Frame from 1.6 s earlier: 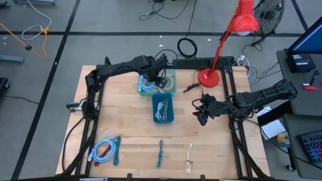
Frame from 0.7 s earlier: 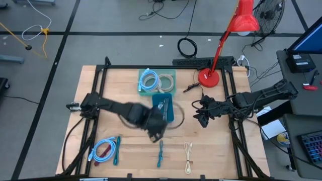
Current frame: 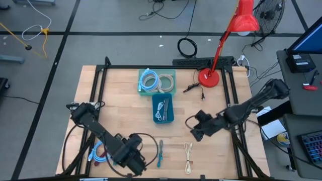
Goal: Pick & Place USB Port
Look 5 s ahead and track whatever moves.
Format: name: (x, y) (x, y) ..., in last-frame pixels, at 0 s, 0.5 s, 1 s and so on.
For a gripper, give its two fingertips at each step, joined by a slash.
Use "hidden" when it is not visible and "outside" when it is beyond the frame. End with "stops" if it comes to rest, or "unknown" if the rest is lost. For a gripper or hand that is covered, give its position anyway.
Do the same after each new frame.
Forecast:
dark teal bundled cable: (117, 151) hidden hidden hidden (118, 151) (141, 129) (162, 111) (163, 113) (162, 109) stops
robot's left gripper: (126, 145)/(132, 151) (114, 150)/(121, 155) (114, 144)/(121, 147) (116, 142)/(122, 146) (119, 147)/(123, 150) (152, 122)/(152, 123) (165, 109)/(165, 109) (169, 110)/(170, 110) (166, 103)/(166, 103) (161, 103)/(165, 104) (165, 103)/(169, 105)
robot's right gripper: (190, 131)/(193, 128) (182, 144)/(185, 140) (181, 143)/(184, 140) (181, 142)/(183, 139) (180, 143)/(182, 140) (180, 143)/(182, 140) (179, 141)/(181, 138) (178, 142)/(181, 138) (178, 142)/(180, 138) (178, 142)/(180, 138) (180, 145)/(182, 142)

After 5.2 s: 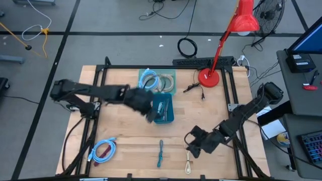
cream bundled cable: (188, 158) (188, 158) (188, 158) hidden (188, 158) (184, 152) (169, 123) (169, 106) (166, 108) stops
robot's left gripper: (160, 114)/(163, 118) (138, 135)/(142, 140) (129, 139)/(131, 146) (130, 146)/(132, 153) (128, 148)/(130, 155) (128, 148)/(130, 155) (128, 148)/(130, 155) (128, 149)/(129, 156) (127, 149)/(128, 156) stops
robot's right gripper: (186, 149)/(188, 146) (195, 159)/(195, 159) (189, 167)/(189, 167) (188, 158)/(193, 157) (187, 156)/(193, 155) (186, 154)/(186, 154) (170, 121)/(170, 121) (168, 103)/(168, 103) (166, 108)/(167, 108) (166, 107)/(168, 106) (143, 103)/(147, 102)

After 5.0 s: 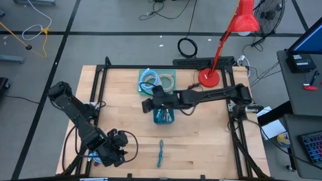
robot's left gripper: (126, 147)/(128, 153) (125, 147)/(126, 154) (123, 148)/(125, 155) (122, 150)/(123, 157) (120, 147)/(122, 153) (125, 144)/(126, 151) (133, 145)/(134, 152) (131, 147)/(132, 154) (128, 149)/(129, 157) stops
robot's right gripper: (143, 103)/(147, 102) (133, 133)/(132, 130) (152, 175)/(152, 172) (166, 162)/(168, 160) (184, 146)/(187, 145) (167, 155)/(169, 154) (167, 154)/(167, 154) (154, 154)/(154, 154) (156, 153)/(156, 153) (161, 155)/(161, 155) (160, 153)/(164, 151)

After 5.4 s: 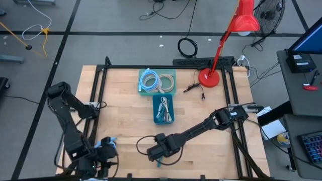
turquoise bundled cable: (160, 153) (160, 153) (160, 140) (159, 125) (158, 111) (158, 109) (158, 110) stops
robot's right gripper: (158, 154)/(163, 152) (158, 154)/(163, 152) (158, 151)/(158, 151) (161, 112)/(162, 112) (159, 103)/(160, 103) (159, 107)/(159, 107) (157, 111)/(158, 111) (156, 112)/(158, 111) (152, 107)/(158, 107) (160, 113)/(161, 112) (167, 116)/(167, 116)

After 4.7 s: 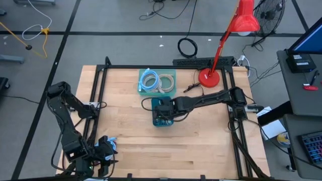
light blue coiled cable: (103, 150) (103, 150) (103, 150) (103, 150) (103, 150) (103, 150) (107, 149) (110, 148) (114, 147) (139, 116) (164, 86)
maroon bundled cable: (104, 154) (104, 154) (104, 154) (104, 154) (104, 154) hidden hidden hidden (110, 154) (114, 154) (119, 153)
robot's left gripper: (118, 154)/(118, 162) (118, 154)/(118, 162) (118, 154)/(118, 162) (118, 155)/(118, 163) (117, 155)/(117, 163) (110, 140)/(113, 147) (97, 136)/(100, 141) (94, 134)/(100, 143) (106, 139)/(107, 140) (136, 106)/(137, 107) (155, 82)/(156, 83)
robot's right gripper: (164, 115)/(164, 115) (167, 116)/(167, 116) (165, 120)/(165, 120) (159, 124)/(159, 124) (161, 119)/(161, 119) (160, 109)/(160, 109) (181, 124)/(181, 124) (186, 126)/(186, 126) (186, 127)/(186, 127) (194, 122)/(194, 122) (200, 121)/(200, 121)

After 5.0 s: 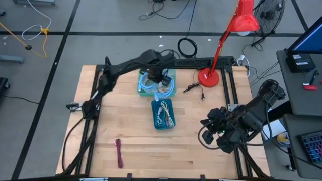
light blue coiled cable: (164, 86) (166, 81) (170, 78) (167, 82) stops
robot's left gripper: (155, 82)/(156, 83) (158, 78)/(159, 78) (163, 76)/(164, 76) (159, 80)/(160, 80) (156, 78)/(160, 80) (161, 80)/(162, 80) (160, 80)/(160, 80) (158, 77)/(158, 77) (158, 79)/(158, 79) (165, 82)/(165, 82) (160, 83)/(160, 83)

